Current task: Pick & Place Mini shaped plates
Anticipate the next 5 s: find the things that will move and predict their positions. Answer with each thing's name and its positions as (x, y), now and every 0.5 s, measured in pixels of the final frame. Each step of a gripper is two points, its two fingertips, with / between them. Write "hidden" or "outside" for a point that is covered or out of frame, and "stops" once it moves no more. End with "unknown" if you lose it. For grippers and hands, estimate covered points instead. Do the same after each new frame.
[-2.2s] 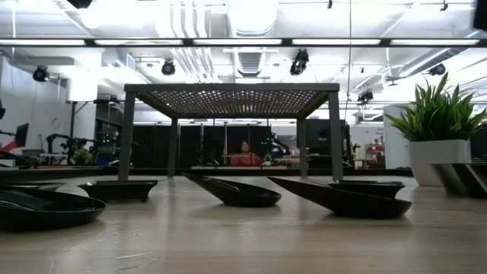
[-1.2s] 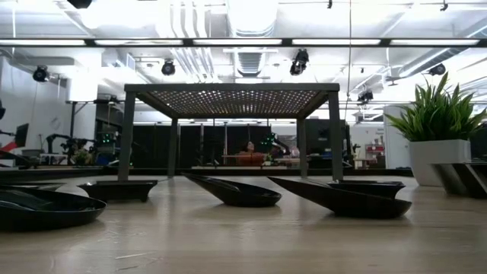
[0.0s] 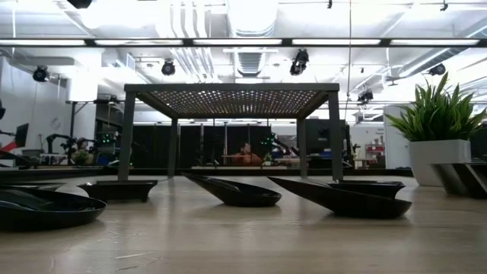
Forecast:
black square mini plate: hidden hidden hidden hidden hidden (292, 43) (280, 83) (278, 94) stops
robot's right gripper: outside outside outside outside outside (294, 44)/(294, 44) (284, 85)/(284, 85) (282, 92)/(282, 92) (282, 95)/(282, 95) (281, 97)/(281, 97) (279, 93)/(278, 90)

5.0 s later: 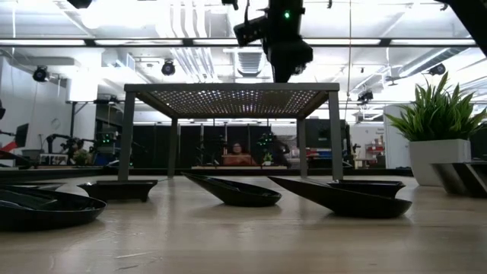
robot's right gripper: (278, 91)/(277, 88) (281, 62)/(281, 62) (325, 23)/(324, 26) (372, 12)/(368, 15) (376, 48)/(374, 50) (365, 67)/(364, 69) (357, 123)/(355, 123) (354, 155)/(354, 153) (370, 184)/(369, 180) (378, 205)/(375, 199) (382, 206)/(380, 202)

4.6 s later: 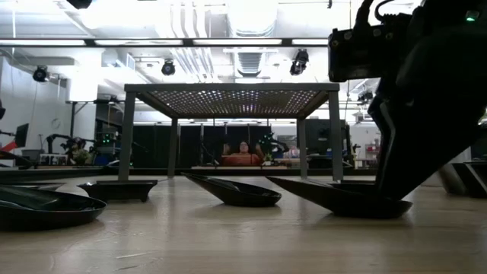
black square mini plate: (366, 190) (366, 190) (360, 176) (326, 124) (291, 72) (265, 34) (267, 50) (270, 66) (272, 80) (273, 85) (274, 89)
robot's right gripper: (383, 209)/(379, 203) (382, 205)/(380, 202) (374, 180)/(374, 180) (329, 97)/(329, 97) (285, 8)/(285, 8) (274, 38)/(274, 38) (274, 46)/(274, 46) (280, 70)/(280, 70) (278, 80)/(278, 80) (276, 84)/(276, 84) (277, 86)/(277, 86)

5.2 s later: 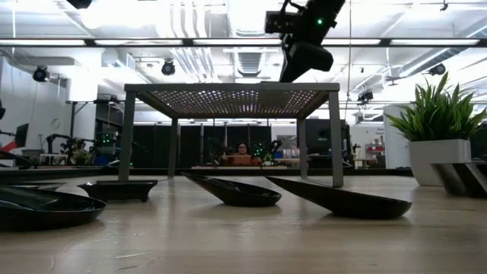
robot's right gripper: (278, 88)/(278, 87) (279, 87)/(278, 84) (281, 65)/(281, 63) (304, 47)/(303, 47) (318, 27)/(316, 28) (322, 21)/(321, 24) (342, 9)/(340, 15) (392, 31)/(389, 37) (430, 28)/(424, 37) (449, 51)/(440, 61) (433, 20)/(416, 43)

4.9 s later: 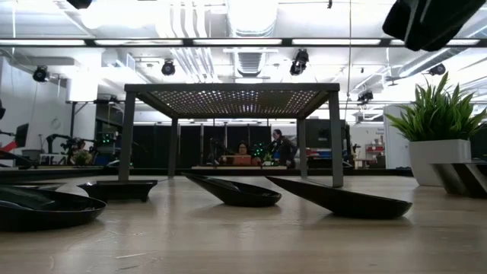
robot's right gripper: (432, 27)/(417, 47) outside outside outside outside outside outside outside outside outside outside

